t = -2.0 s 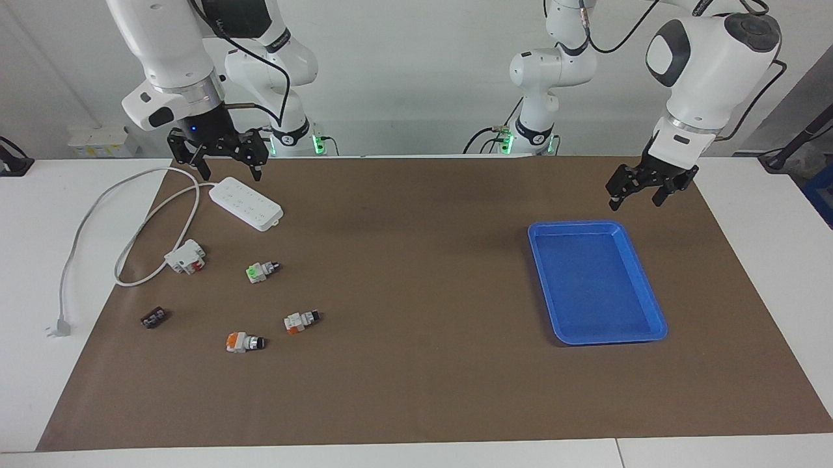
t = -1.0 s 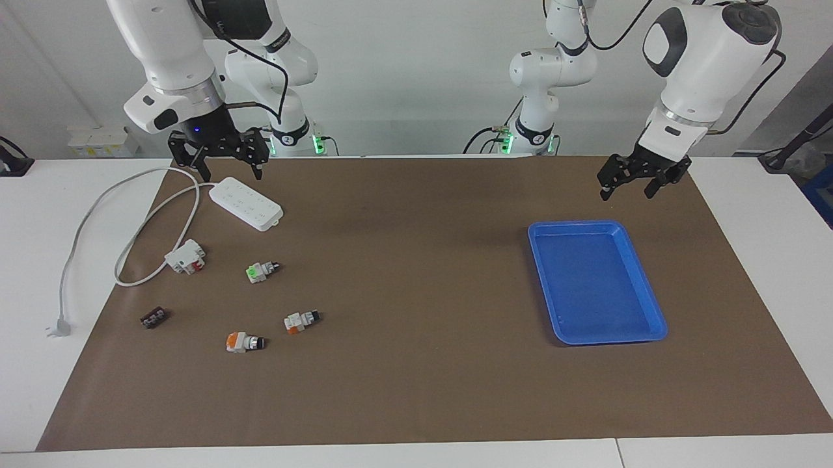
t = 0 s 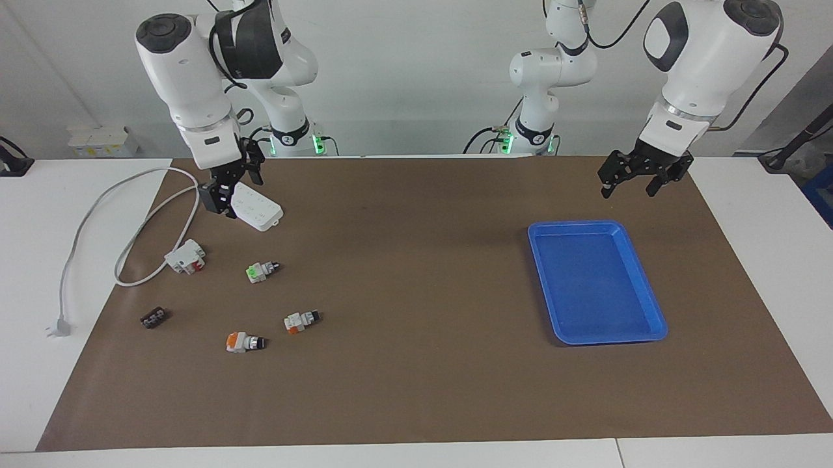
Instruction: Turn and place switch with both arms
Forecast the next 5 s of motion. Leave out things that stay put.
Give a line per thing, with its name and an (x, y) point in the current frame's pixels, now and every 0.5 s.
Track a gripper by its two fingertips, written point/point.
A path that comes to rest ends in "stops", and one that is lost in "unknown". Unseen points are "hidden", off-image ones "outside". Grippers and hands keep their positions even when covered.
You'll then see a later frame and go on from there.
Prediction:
green and white rotary switch: (262, 272) (262, 272) (262, 272) (262, 272) (262, 272) (262, 272) (265, 270) (279, 263) (325, 245) (374, 221) (405, 206)
robot's left gripper: (607, 195)/(649, 193) (606, 196)/(648, 194) (604, 198)/(646, 196) (604, 199)/(645, 197) (603, 199)/(644, 197) (595, 199)/(634, 199) (586, 202)/(619, 203) (554, 206)/(581, 211) (512, 213)/(532, 216) (465, 222)/(484, 226) (439, 210)/(456, 218)
robot's right gripper: (231, 215)/(256, 184) (252, 248)/(253, 217) (253, 278)/(246, 250) (255, 288)/(248, 262) (263, 289)/(257, 264) (260, 285)/(257, 271) (260, 284)/(257, 271) (275, 274)/(272, 261) (325, 261)/(323, 247) (369, 234)/(368, 221) (406, 219)/(405, 207)

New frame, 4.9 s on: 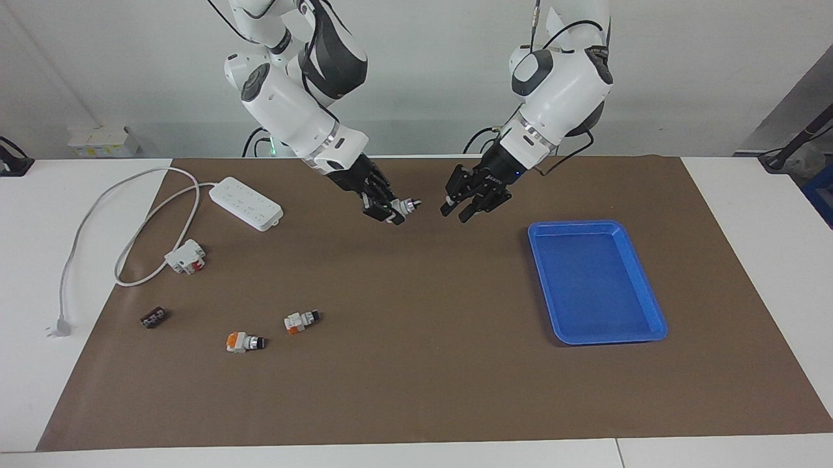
robot's left gripper: (444, 214)/(462, 220) (431, 199)/(444, 207) (430, 187)/(441, 196) (439, 193)/(449, 202) (434, 193)/(445, 204) (427, 187)/(437, 199) (426, 185)/(435, 198) (426, 188)/(435, 200) (424, 189)/(431, 200) stops

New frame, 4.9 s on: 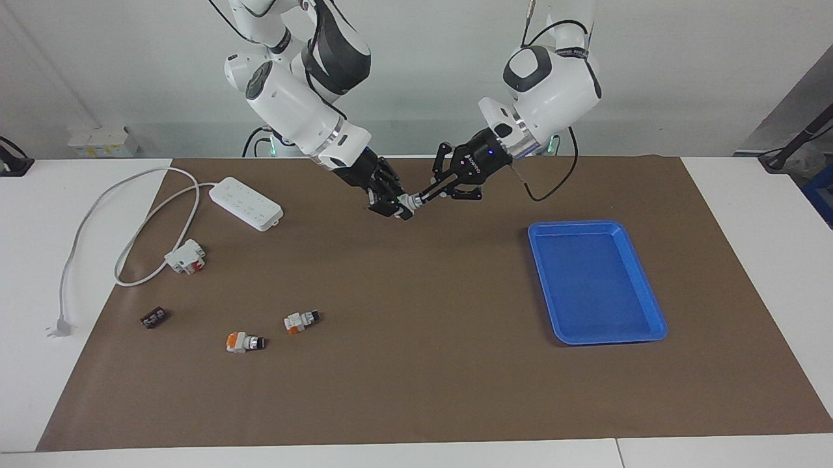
green and white rotary switch: (410, 203) (409, 203) (407, 203) (406, 202) (406, 202) (407, 202) (407, 203) (408, 204) (410, 207) (423, 216) (457, 230)
robot's left gripper: (425, 194)/(428, 198) (423, 193)/(426, 197) (421, 191)/(424, 194) (418, 190)/(420, 192) (417, 190)/(418, 191) (417, 191)/(418, 190) (419, 193)/(419, 192) (419, 194)/(419, 192) (422, 197)/(422, 195) (433, 203)/(434, 203) (474, 223)/(476, 223)

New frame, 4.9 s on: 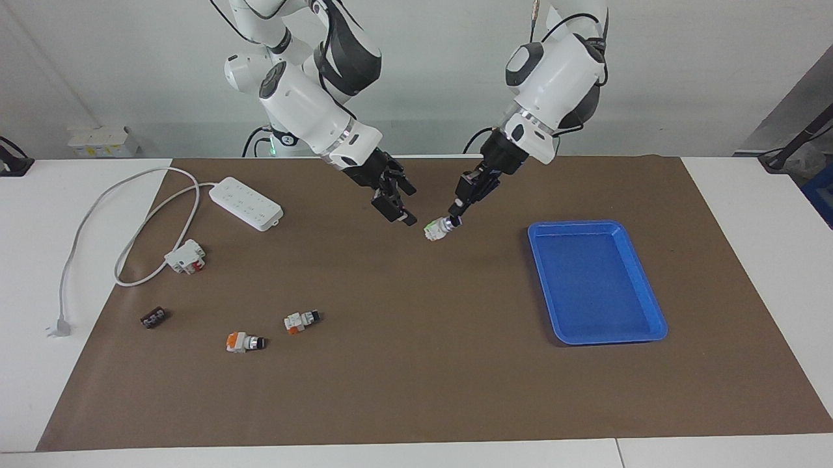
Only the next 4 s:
green and white rotary switch: (441, 227) (503, 237) (566, 246) (602, 255) (578, 263) stops
robot's left gripper: (454, 216)/(456, 215) (549, 241)/(551, 241) (619, 247)/(622, 247) (620, 244)/(627, 244) (625, 236)/(660, 238) (634, 193)/(676, 195) (601, 165)/(645, 164) (597, 150)/(643, 149) (607, 164)/(652, 163)
robot's right gripper: (413, 222)/(413, 194) (382, 237)/(387, 208) (316, 254)/(342, 222) (253, 256)/(303, 233) (220, 246)/(274, 233) (204, 218)/(255, 218) (208, 189)/(256, 193) stops

